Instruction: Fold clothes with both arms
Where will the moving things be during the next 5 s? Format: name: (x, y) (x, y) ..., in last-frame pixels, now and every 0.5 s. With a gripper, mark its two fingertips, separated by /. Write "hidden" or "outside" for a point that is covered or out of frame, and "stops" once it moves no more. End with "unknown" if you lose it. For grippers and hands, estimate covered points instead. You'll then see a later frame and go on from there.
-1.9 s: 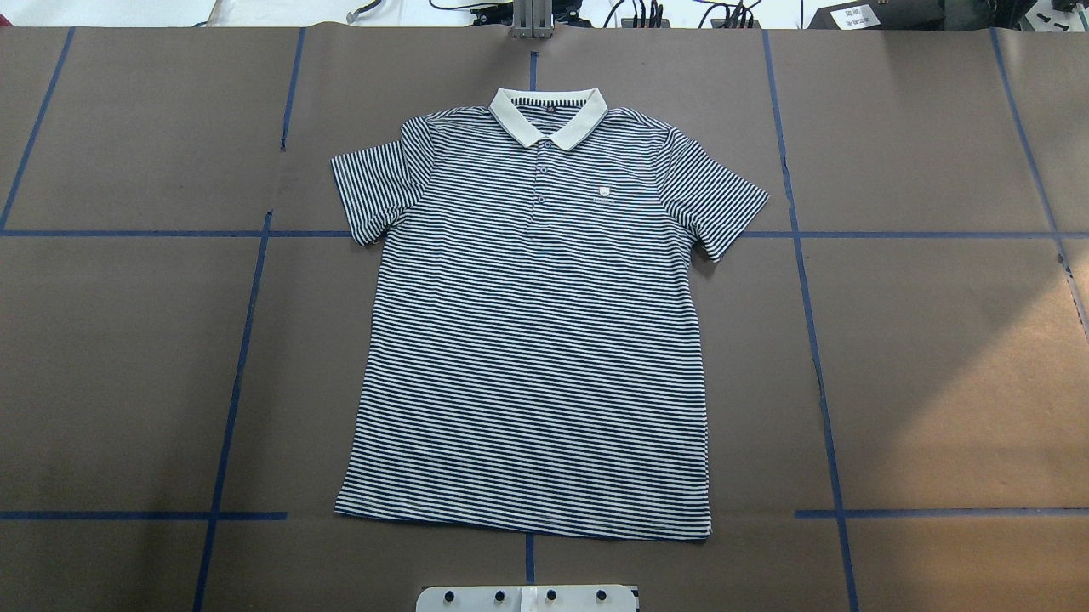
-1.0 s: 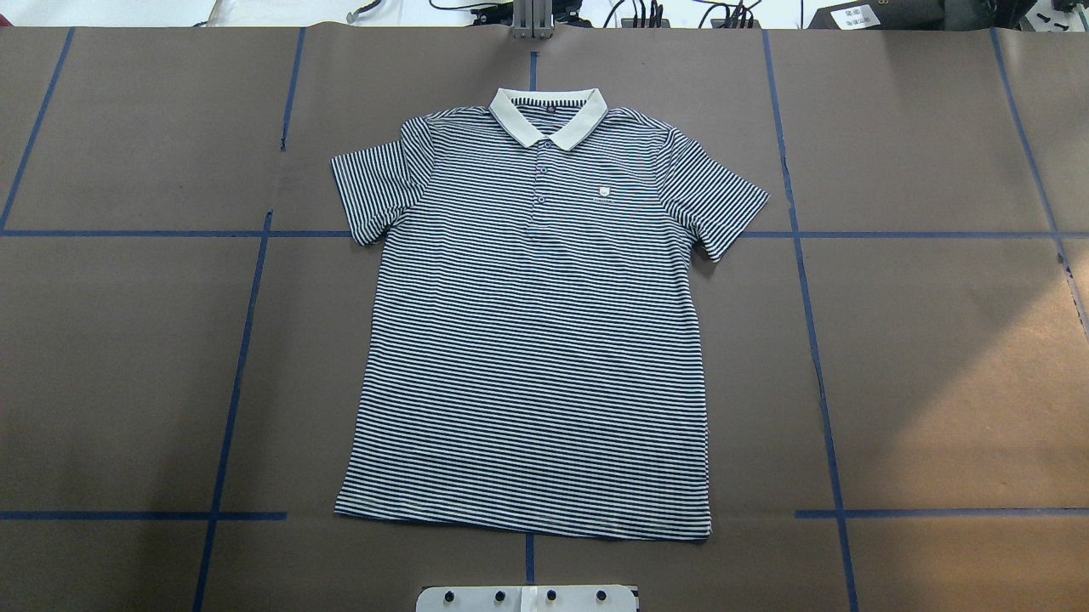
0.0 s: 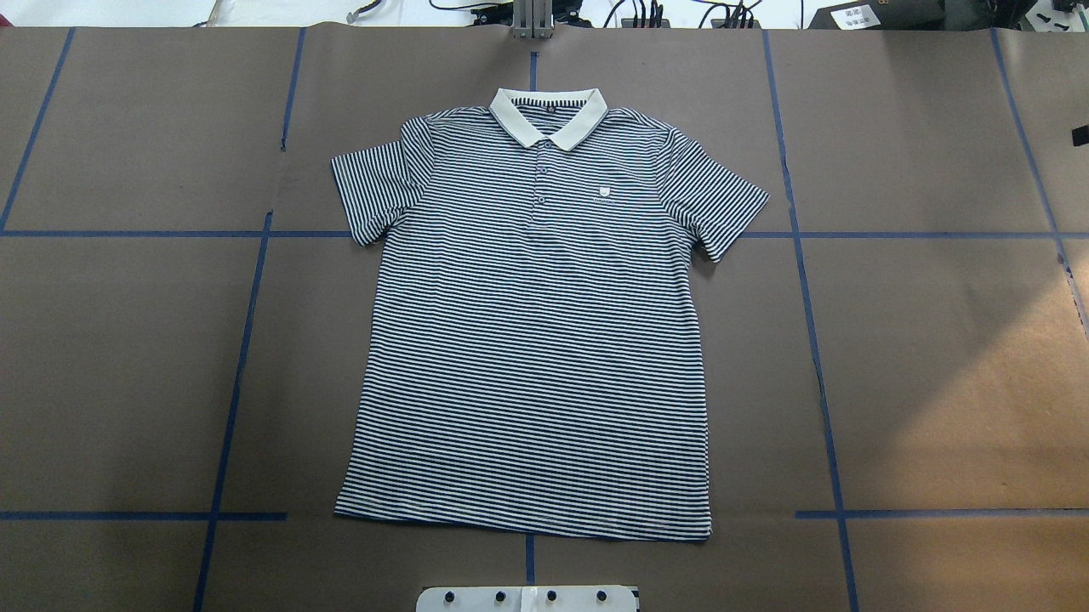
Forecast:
robot's left gripper: outside outside outside/(3, 119) stops
robot's right gripper: (1077, 140)/outside (868, 104)/(927, 114) (755, 142)/(801, 153) (746, 174)/(785, 182) (744, 189)/(782, 196) (749, 194)/(775, 199) (746, 189)/(748, 189) (695, 167)/(697, 167) (640, 169)/(641, 169) (608, 172)/(609, 173) (597, 161)/(617, 171)

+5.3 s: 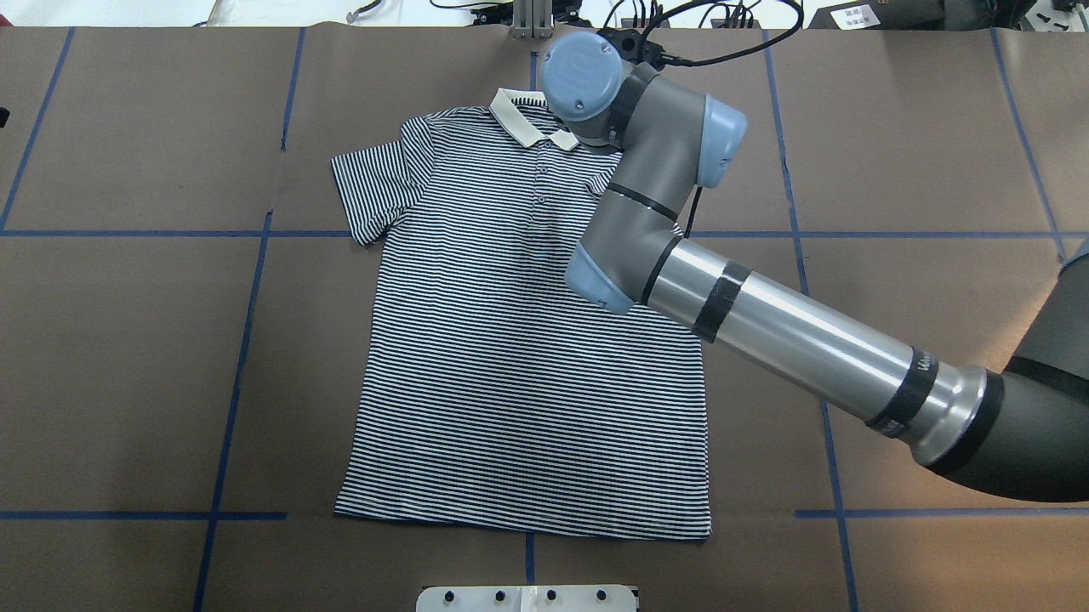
robot's left gripper: outside/(6, 119) outside/(6, 118) outside/(6, 118) outside/(4, 121) outside/(4, 122) outside/(5, 122) outside/(7, 122) outside/(8, 121) (19, 74)/(61, 113) (165, 79)/(213, 103) (271, 109)/(325, 125)
robot's right gripper: (595, 138)/(640, 156) (620, 145)/(676, 160) (641, 161)/(684, 172) (650, 172)/(686, 182) (651, 182)/(685, 190) (662, 186)/(663, 186) (653, 210)/(654, 210) (622, 220)/(662, 228) (645, 203)/(707, 208) (760, 145)/(823, 140) (843, 149)/(899, 142)

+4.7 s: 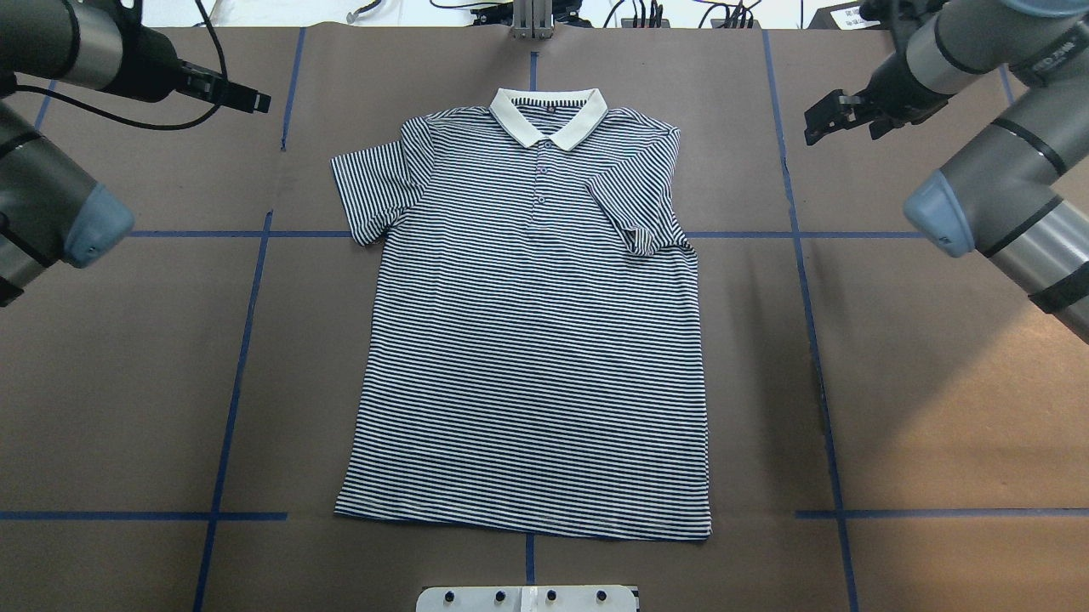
robot's left gripper: (220, 86)/(271, 107) (303, 130)/(356, 137) (325, 142)/(359, 144) (323, 145)/(355, 148) (328, 153)/(358, 156) (331, 157)/(357, 159) (347, 156)/(349, 157) (374, 147)/(375, 147) (459, 169)/(460, 169) (495, 173)/(496, 173) (483, 174)/(521, 177)
robot's right gripper: (810, 141)/(870, 135) (851, 152)/(905, 146) (853, 154)/(907, 147) (853, 155)/(908, 148) (854, 155)/(908, 148) (856, 157)/(911, 150) (857, 158)/(911, 151) (857, 157)/(911, 151) (856, 157)/(911, 152) (856, 158)/(910, 152) (844, 154)/(899, 152)

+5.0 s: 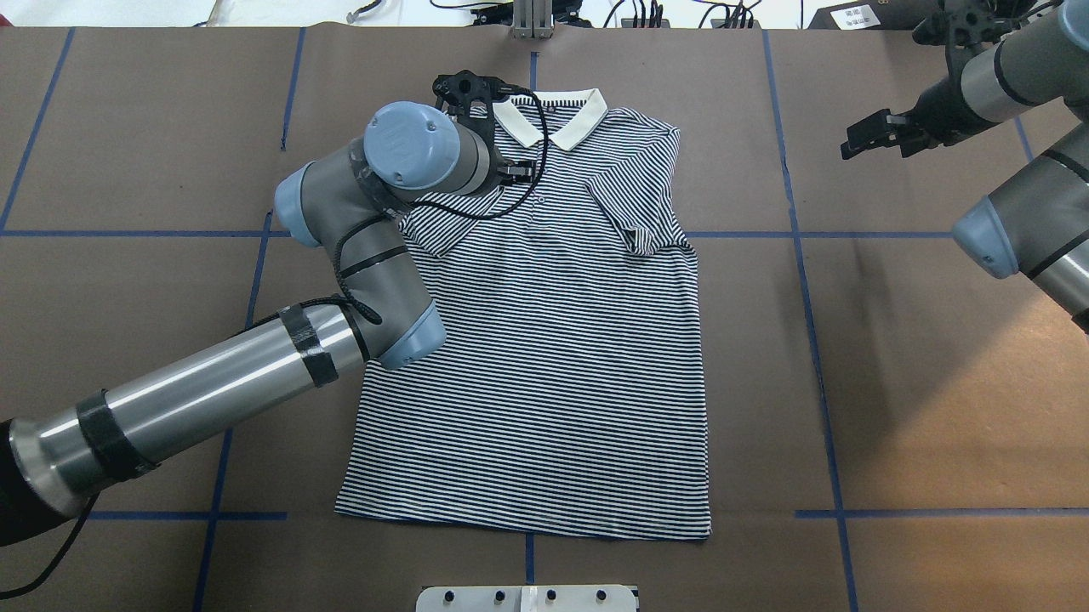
robot's left gripper: (481, 175)/(520, 178) (417, 207)/(474, 218) (385, 296)/(442, 311) (335, 397)/(391, 407) (319, 460)/(357, 463) (323, 483)/(354, 484) (332, 497)/(360, 498) (336, 505)/(363, 506) (336, 505)/(361, 506) (336, 506)/(360, 507) (349, 507)/(350, 507)
robot's right gripper: (843, 154)/(898, 152) (775, 211)/(830, 220) (730, 358)/(789, 372) (731, 443)/(788, 458) (735, 450)/(792, 468) stops

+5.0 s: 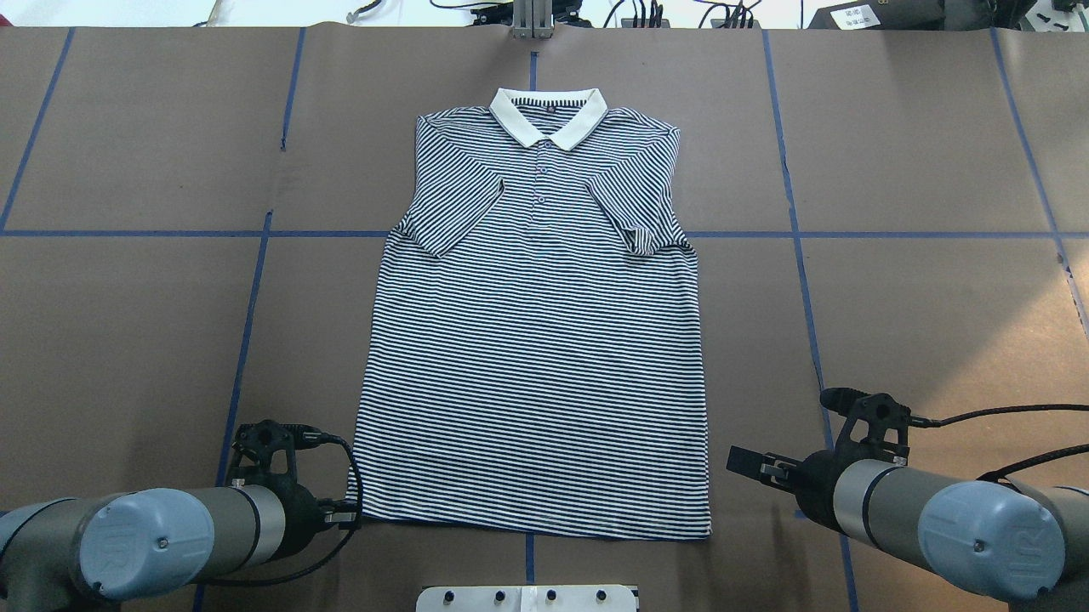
striped polo shirt: (536, 328) (536, 328) (536, 328) (536, 328) (536, 328) (536, 328) (536, 328) (540, 341) (550, 400) (555, 387) (554, 307)
robot's left gripper: (349, 507)/(350, 507) (351, 502)/(351, 502) (348, 503)/(349, 503) (351, 505)/(351, 505) (354, 500)/(354, 500) (357, 496)/(357, 496) (358, 495)/(358, 495) (359, 496)/(359, 496) (315, 520)/(315, 520) (326, 457)/(326, 457) (354, 298)/(354, 298)
robot's right gripper: (732, 456)/(792, 473) (730, 455)/(788, 471) (728, 459)/(784, 476) (710, 468)/(755, 487) (681, 491)/(715, 507) (686, 509)/(720, 524) (697, 517)/(702, 519) (709, 513)/(710, 513) (768, 543)/(769, 544) (775, 503)/(777, 504) (763, 341)/(765, 342)

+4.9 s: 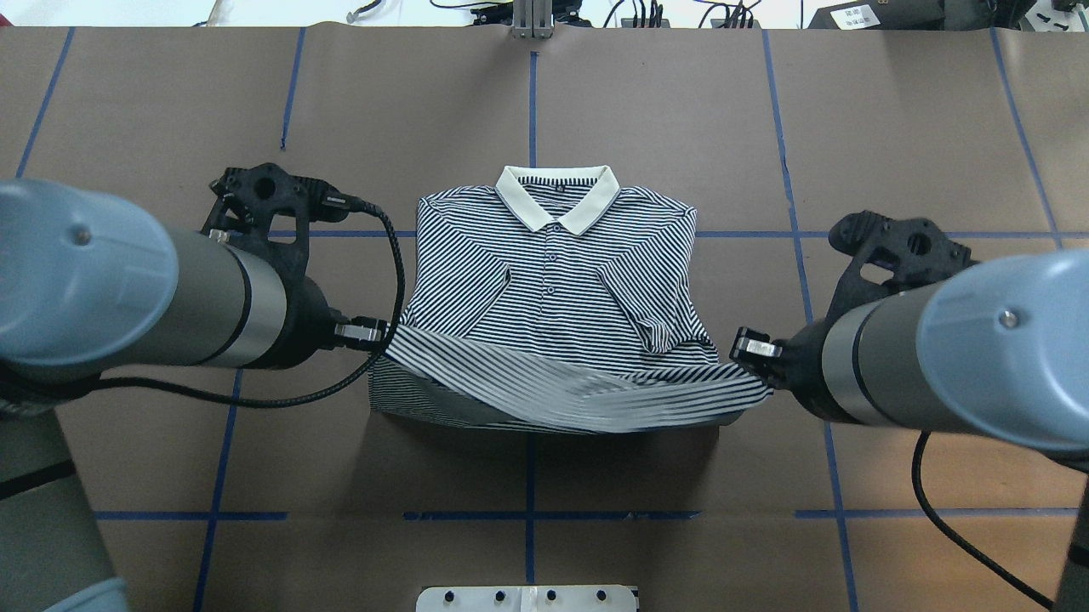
striped polo shirt: (555, 311) (552, 297) (550, 288) stops
robot's left gripper: (352, 331)/(353, 331) (365, 228)/(365, 229) (386, 176)/(386, 176) (388, 177)/(388, 177) (383, 186)/(384, 187) (360, 182)/(397, 195) (356, 223)/(412, 242) (358, 311)/(390, 317) (364, 348)/(394, 353) (375, 362)/(399, 366) (383, 361)/(384, 361)
robot's right gripper: (768, 377)/(770, 377) (732, 259)/(734, 259) (706, 193)/(707, 193) (710, 194)/(711, 195) (717, 203)/(720, 204) (699, 192)/(749, 203) (724, 197)/(782, 204) (733, 205)/(790, 213) stops

